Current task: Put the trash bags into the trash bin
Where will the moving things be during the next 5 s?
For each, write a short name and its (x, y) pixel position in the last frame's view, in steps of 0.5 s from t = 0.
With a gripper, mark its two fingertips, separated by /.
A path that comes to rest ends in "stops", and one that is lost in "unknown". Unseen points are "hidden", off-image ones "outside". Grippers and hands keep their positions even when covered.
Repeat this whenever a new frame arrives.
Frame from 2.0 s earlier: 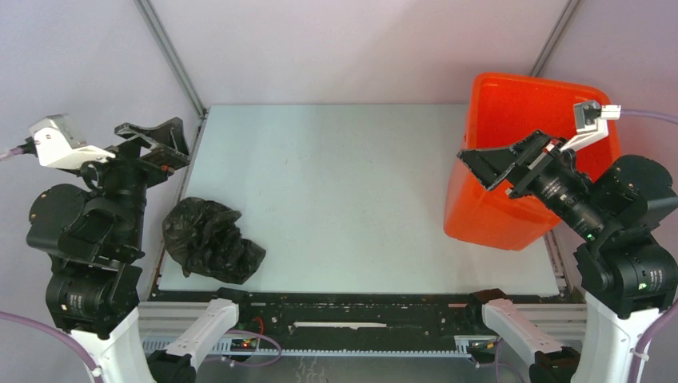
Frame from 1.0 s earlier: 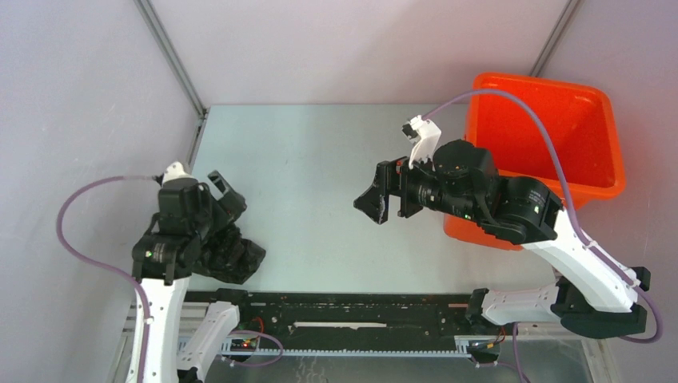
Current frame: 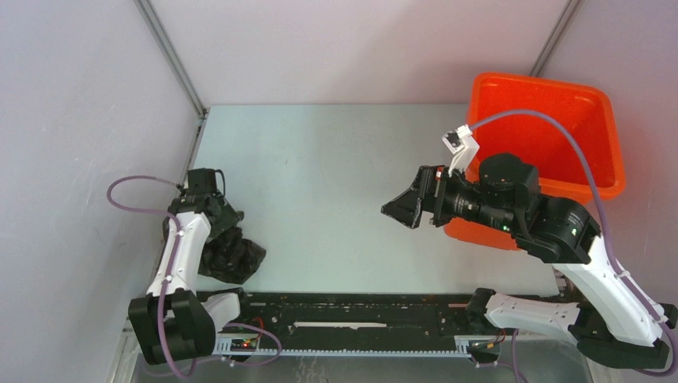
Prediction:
black trash bag: (213, 241) (224, 235) (261, 198) (305, 185) (309, 187) (310, 187) (313, 189) (328, 196) (326, 200) (328, 202) (334, 187)
robot's left gripper: (216, 235)/(231, 225) (243, 220)/(243, 220) (285, 175)/(285, 175) (315, 166)/(315, 166) (320, 195)/(320, 195) (324, 194)/(324, 194) (304, 200)/(324, 190) (287, 216)/(309, 207) (299, 225)/(319, 214) (311, 234)/(320, 227) (304, 202)/(304, 202)
robot's right gripper: (384, 206)/(409, 201) (386, 204)/(412, 204) (390, 200)/(417, 203) (382, 196)/(408, 199) (341, 177)/(369, 185) (330, 171)/(358, 180) (346, 179)/(346, 179) (367, 188)/(367, 188) (370, 188)/(370, 188) stops

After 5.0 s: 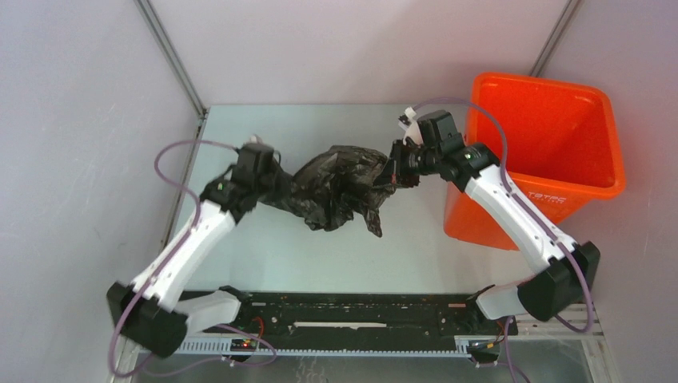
black trash bag: (334, 187) (327, 105) (346, 131) (347, 188) (340, 178) (349, 181) (343, 197) (342, 207) (343, 213) (343, 211) (355, 204)
robot's left gripper: (295, 187)/(295, 187) (281, 46)/(281, 46) (271, 165)/(271, 165) (279, 232)/(279, 232) (260, 107)/(260, 107) (286, 171)/(286, 171) (299, 154)/(299, 154) (309, 148)/(309, 148) (313, 142)/(313, 142) (297, 149)/(315, 144) (319, 221)/(345, 227)
robot's right gripper: (374, 184)/(374, 184) (401, 83)/(401, 83) (389, 176)/(389, 176) (380, 238)/(380, 238) (414, 133)/(414, 133) (387, 192)/(387, 192) (379, 186)/(401, 180) (352, 176)/(376, 159) (330, 192)/(351, 173) (367, 138)/(367, 138) (389, 125)/(389, 125)

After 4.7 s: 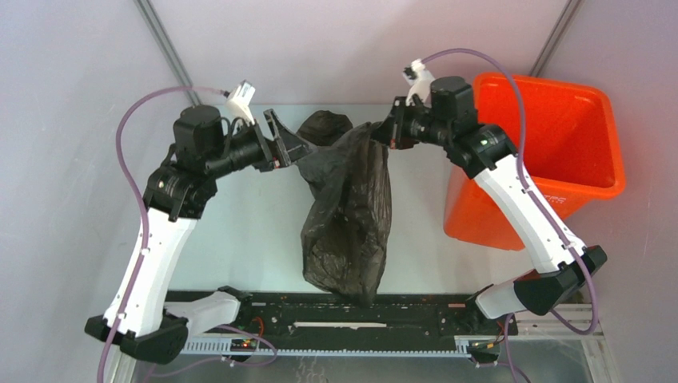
black trash bag: (345, 205) (360, 204) (372, 204) (372, 186) (364, 143) (364, 154) (351, 180) (339, 196) (332, 198) stops
robot's left gripper: (297, 152)/(316, 147) (318, 222)/(344, 228) (343, 229)/(367, 241) (334, 201)/(334, 201) (276, 53)/(276, 53) (297, 206)/(297, 206) (295, 179)/(295, 179) (299, 161)/(299, 161) (261, 160)/(261, 160) (268, 161)/(268, 161) (263, 154)/(263, 154)
robot's right gripper: (370, 137)/(370, 137) (389, 125)/(389, 125) (394, 128)/(394, 128) (398, 129)/(398, 129) (414, 58)/(414, 58) (390, 178)/(390, 178) (375, 180)/(375, 180) (370, 194)/(370, 194) (366, 210)/(385, 204) (414, 158)/(444, 150) (450, 124)/(486, 126)

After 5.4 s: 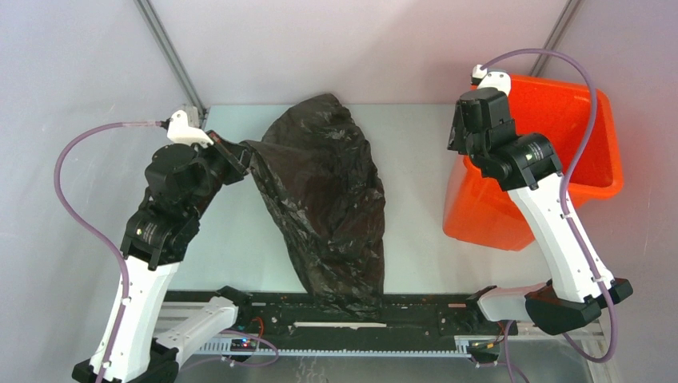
black trash bag: (325, 200) (316, 202) (306, 205) (307, 208) (317, 209) (331, 199) (335, 184) (333, 180) (328, 176) (327, 164) (331, 157)
orange trash bin: (528, 158) (497, 146) (461, 132) (450, 130) stops
robot's left gripper: (252, 146)/(252, 146) (239, 146)/(239, 146) (231, 147)/(231, 147) (239, 152)/(239, 152) (304, 151)/(304, 151) (306, 100)/(306, 100) (309, 76)/(309, 76) (302, 67)/(302, 67) (308, 63)/(308, 63) (298, 45)/(298, 45) (266, 97)/(266, 97)
robot's right gripper: (457, 135)/(473, 136) (437, 138)/(444, 137) (415, 141)/(420, 139) (394, 151)/(425, 132) (353, 208)/(380, 188) (316, 202)/(345, 186) (307, 185)/(340, 171) (317, 187)/(349, 170) (304, 190)/(337, 173) (317, 188)/(339, 177) (346, 127)/(346, 127)

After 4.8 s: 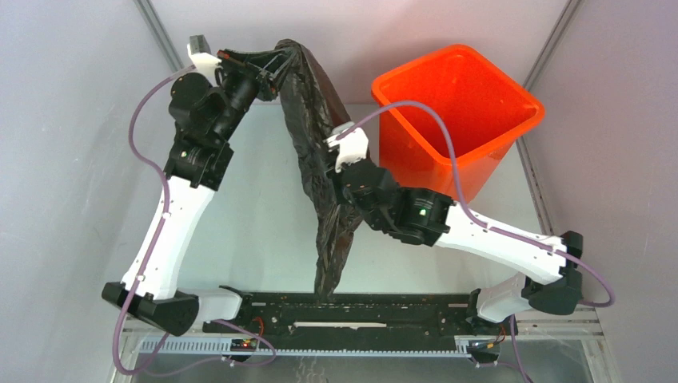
black trash bag: (325, 162) (339, 149) (343, 121) (412, 90) (514, 105) (542, 120) (488, 84) (453, 74) (457, 81) (464, 85) (467, 86)
robot's left gripper: (294, 48)/(294, 48) (262, 117)/(262, 117) (329, 172)/(329, 172) (279, 163)/(293, 178) (271, 118)/(297, 123) (331, 84)/(360, 86) (370, 87)/(394, 85) (355, 121)/(380, 119) (390, 131)/(406, 115) (407, 132)/(417, 111) (415, 137)/(425, 119)
robot's right gripper: (328, 172)/(334, 169) (350, 110)/(350, 110) (341, 75)/(341, 75) outside outside (667, 3)/(667, 3) outside outside (463, 27)/(463, 27) (482, 24)/(482, 24) (490, 27)/(490, 27)

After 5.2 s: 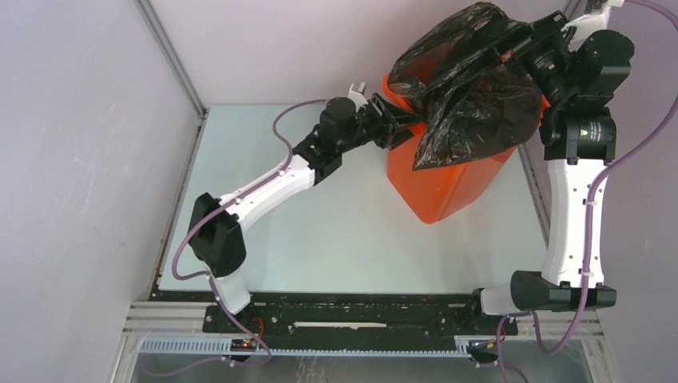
black trash bag: (467, 87) (437, 92) (407, 106) (395, 113) (395, 113) (387, 110) (388, 113) (396, 122) (396, 126) (396, 122) (393, 108)
orange trash bin: (460, 127) (419, 137) (397, 142) (377, 145) (364, 143) (364, 143) (366, 143) (378, 141) (391, 144) stops
robot's left gripper: (417, 129)/(422, 118) (370, 140)/(374, 129) (341, 163)/(347, 153) (320, 164)/(329, 156) (287, 166)/(312, 154) (278, 162)/(296, 143) (313, 146)/(319, 127) (326, 143)/(329, 131) (330, 142)/(337, 131) (307, 136)/(321, 116) (298, 119)/(298, 101)
robot's right gripper: (488, 28)/(488, 28) (462, 36)/(462, 36) (420, 42)/(420, 42) (411, 63)/(411, 63) (415, 70)/(415, 70) (401, 70)/(401, 70) (406, 71)/(406, 71) (410, 73)/(410, 73) (402, 77)/(402, 77) (409, 69)/(409, 69) (407, 51)/(407, 51)

